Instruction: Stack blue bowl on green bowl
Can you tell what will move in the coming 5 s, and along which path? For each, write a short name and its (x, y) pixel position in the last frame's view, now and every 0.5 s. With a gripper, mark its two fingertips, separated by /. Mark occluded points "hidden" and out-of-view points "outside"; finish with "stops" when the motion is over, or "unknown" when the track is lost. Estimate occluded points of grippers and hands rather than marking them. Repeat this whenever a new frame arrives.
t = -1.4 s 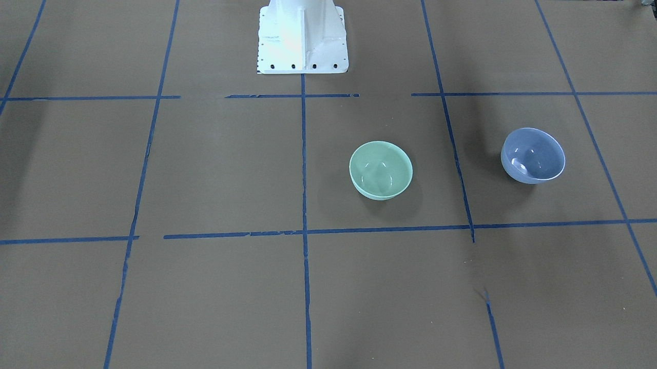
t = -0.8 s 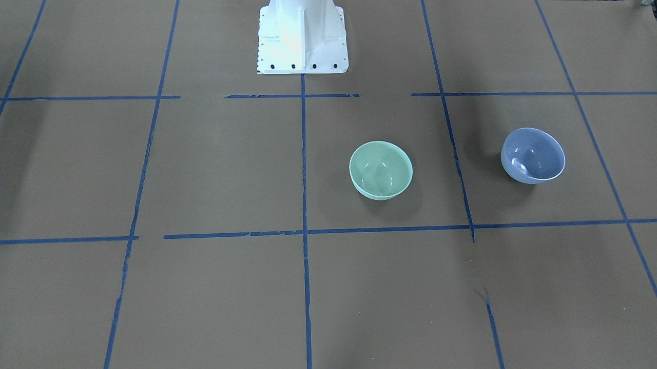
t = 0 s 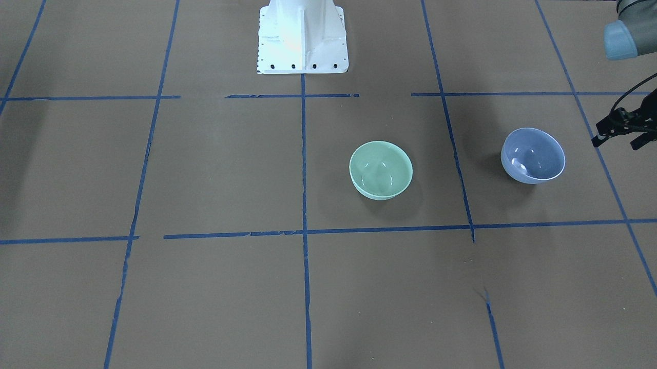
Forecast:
blue bowl: (533, 156) (533, 156) (532, 156) (531, 156) (531, 155) (534, 153) (552, 139) (519, 138) (471, 140) (424, 143) (402, 145)
robot's left gripper: (631, 147)/(595, 144) (593, 154)/(560, 153) (563, 157)/(534, 156) (550, 159)/(536, 157) (552, 159)/(538, 157) (552, 158)/(551, 157) (573, 146)/(571, 146) (603, 129)/(601, 129) (538, 132)/(536, 132) (444, 138)/(442, 138) (417, 147)/(416, 147)

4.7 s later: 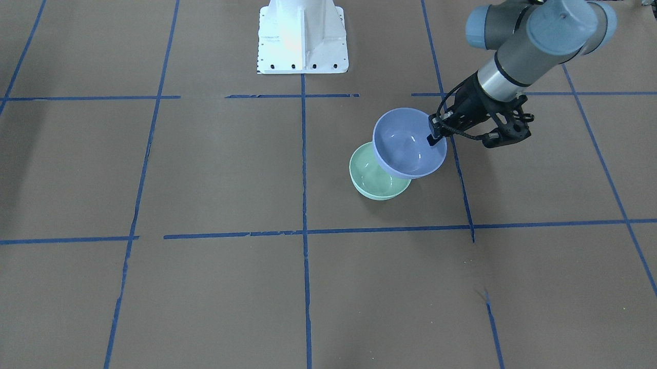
blue bowl: (410, 144) (398, 146) (387, 148) (383, 155) (382, 164) stops
robot's left gripper: (431, 142)/(429, 142) (414, 147)/(412, 147) (407, 147)/(405, 148) (416, 148)/(398, 150) (437, 148)/(405, 149) (524, 171)/(484, 164) (624, 177)/(578, 166) outside/(644, 142) outside outside outside

